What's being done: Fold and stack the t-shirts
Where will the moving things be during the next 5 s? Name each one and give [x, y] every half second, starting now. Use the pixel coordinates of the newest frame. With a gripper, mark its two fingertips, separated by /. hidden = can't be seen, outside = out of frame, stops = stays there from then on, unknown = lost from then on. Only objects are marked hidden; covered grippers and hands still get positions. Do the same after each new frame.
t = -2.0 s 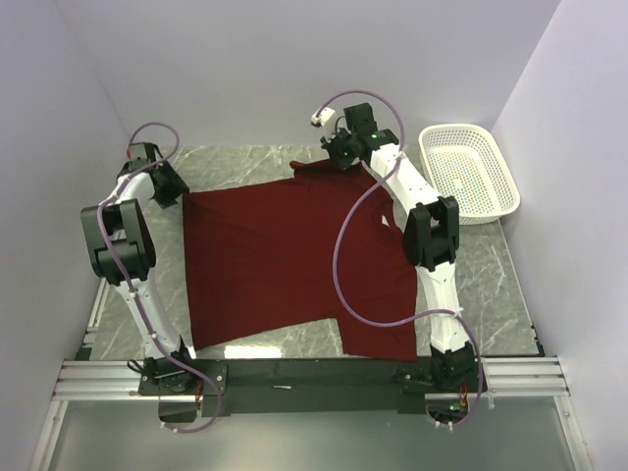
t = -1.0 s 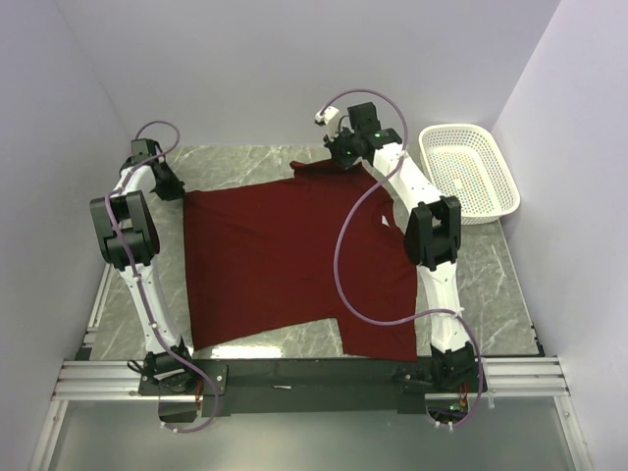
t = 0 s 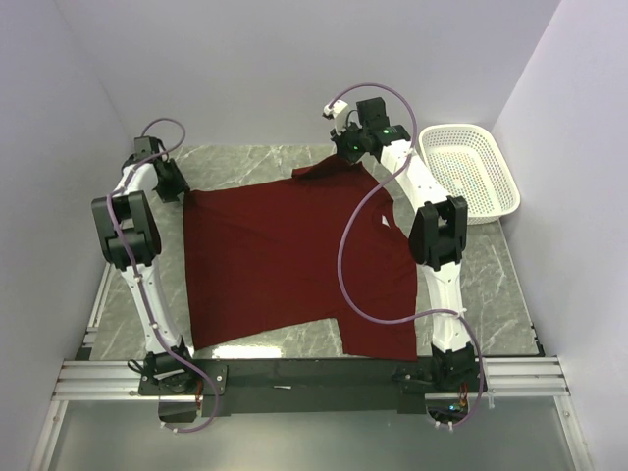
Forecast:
robot's left gripper: [179, 199]/[190, 193] [187, 194]/[187, 194] [186, 189]/[186, 189] [182, 181]/[182, 181] [182, 188]/[182, 188] [183, 195]/[183, 195] [181, 189]/[181, 189] [180, 191]/[180, 191] [180, 197]/[180, 197] [179, 196]/[179, 196] [181, 205]/[181, 205]
robot's right gripper: [338, 156]/[338, 156] [338, 157]/[338, 157] [343, 153]/[343, 153] [359, 127]/[359, 127] [359, 124]/[359, 124] [365, 130]/[365, 130] [368, 133]/[368, 133] [371, 142]/[371, 142] [377, 156]/[377, 156] [377, 165]/[377, 165] [378, 174]/[378, 174]

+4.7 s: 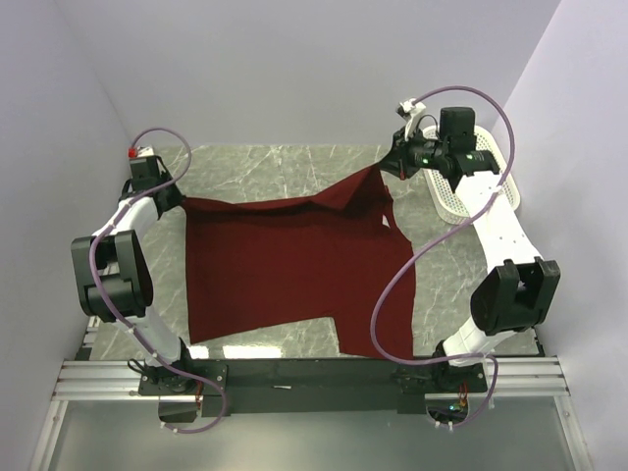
robot's left gripper: [180, 198]/[180, 198] [182, 205]/[182, 205] [182, 208]/[182, 208] [182, 210]/[182, 210] [182, 213]/[182, 213] [165, 219]/[180, 209] [165, 225]/[181, 215] [166, 226]/[182, 216] [167, 226]/[182, 216] [168, 226]/[183, 216] [169, 233]/[186, 223]
robot's right gripper: [378, 165]/[378, 165] [377, 177]/[377, 177] [374, 184]/[374, 184] [376, 192]/[376, 192] [376, 192]/[376, 192] [376, 192]/[376, 192] [377, 204]/[377, 204] [378, 219]/[378, 219] [378, 241]/[382, 235] [370, 245]/[382, 225] [338, 280]/[340, 265]

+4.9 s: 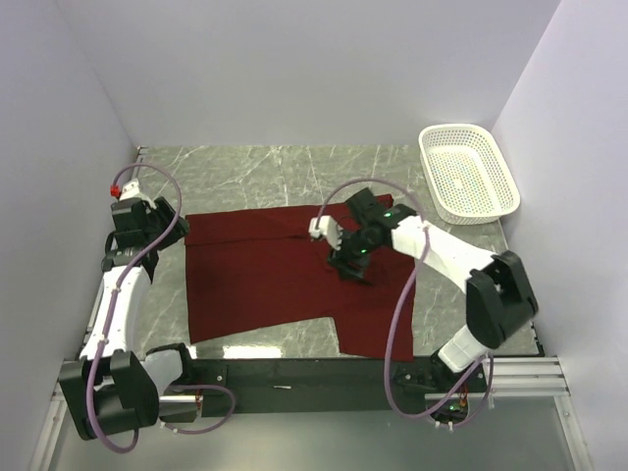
robot's left gripper: [169, 232]/[186, 222] [170, 233]/[186, 224] [171, 233]/[188, 224] [172, 233]/[188, 224] [172, 233]/[188, 224] [172, 233]/[188, 224] [172, 233]/[188, 224] [172, 233]/[188, 224] [172, 233]/[188, 224] [168, 233]/[189, 221] [175, 235]/[198, 215]
robot's right gripper: [341, 279]/[343, 262] [328, 274]/[331, 260] [329, 269]/[329, 268] [322, 267]/[323, 267] [318, 279]/[324, 255] [371, 203]/[391, 198] [378, 202]/[391, 204] [384, 199]/[385, 199] [393, 198]/[393, 198] [389, 201]/[412, 198] [376, 283]/[382, 252]

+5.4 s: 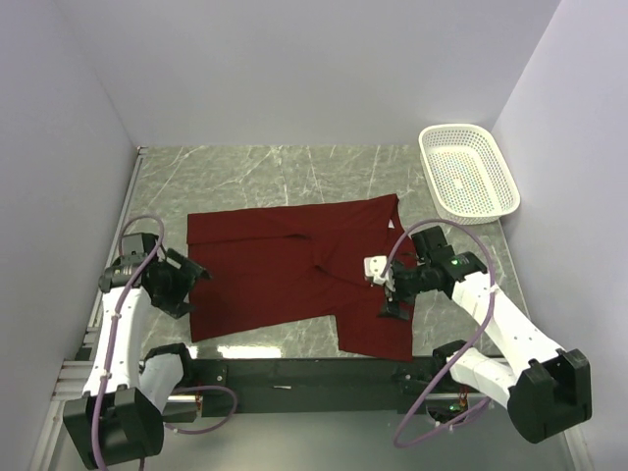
robot's left gripper: [195, 306]/[210, 279] [210, 336]/[222, 317] [204, 339]/[214, 324] [204, 338]/[211, 326] [209, 335]/[213, 329] [207, 338]/[214, 328] [210, 330]/[212, 327] [209, 294]/[209, 294] [207, 272]/[207, 272] [206, 266]/[206, 266] [207, 271]/[207, 271]
robot's right gripper: [376, 314]/[373, 282] [372, 309]/[370, 278] [371, 307]/[371, 276] [371, 306]/[371, 274] [371, 305]/[371, 273] [371, 300]/[372, 269] [374, 298]/[376, 267] [375, 298]/[377, 266] [380, 315]/[373, 286] [385, 342]/[373, 317] [384, 357]/[374, 344]

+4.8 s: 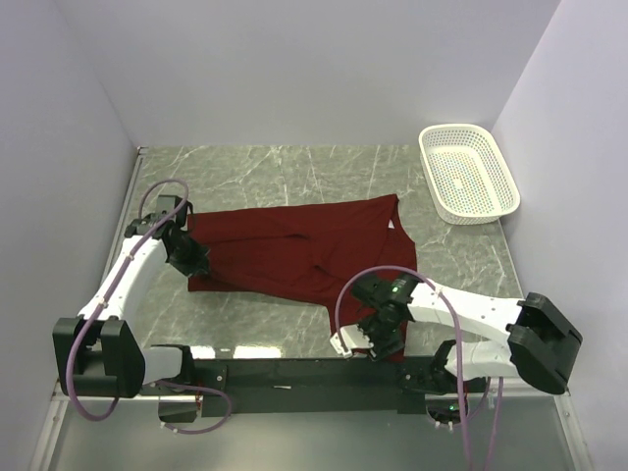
dark red t-shirt: [311, 264] [311, 264] [311, 264] [311, 264] [310, 262] [308, 258] [308, 256] [308, 256] [308, 256] [308, 256] [305, 252]
robot's right gripper: [383, 356]/[371, 339] [385, 355]/[379, 345] [386, 362]/[380, 353] [381, 355]/[380, 353] [375, 342]/[375, 342] [365, 313]/[365, 313] [359, 296]/[360, 285] [371, 303]/[373, 295] [368, 305]/[370, 296] [369, 300]/[369, 300] [375, 262]/[375, 262]

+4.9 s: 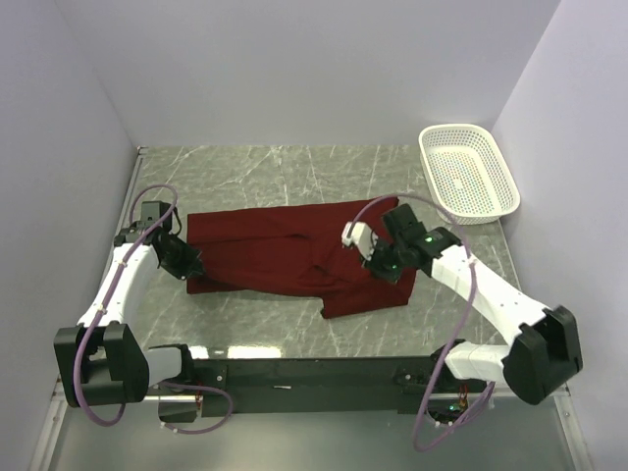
dark red t-shirt: [306, 253] [301, 241] [303, 240] [303, 239] [303, 239] [300, 241] [296, 247] [294, 248] [293, 248] [292, 252] [291, 255]
robot's left gripper: [202, 270]/[202, 270] [201, 254]/[201, 254] [202, 251]/[202, 251] [203, 247]/[203, 247] [201, 252]/[201, 252] [198, 271]/[198, 271] [203, 296]/[203, 296] [202, 285]/[202, 285] [201, 283]/[201, 283] [210, 318]/[210, 318] [210, 322]/[210, 322]
robot's right gripper: [373, 275]/[373, 275] [382, 200]/[382, 200] [376, 188]/[376, 188] [378, 185]/[378, 185] [379, 183]/[379, 183] [378, 189]/[378, 189] [380, 228]/[380, 228] [374, 222]/[374, 222] [374, 212]/[374, 212] [373, 233]/[373, 233] [372, 239]/[372, 239]

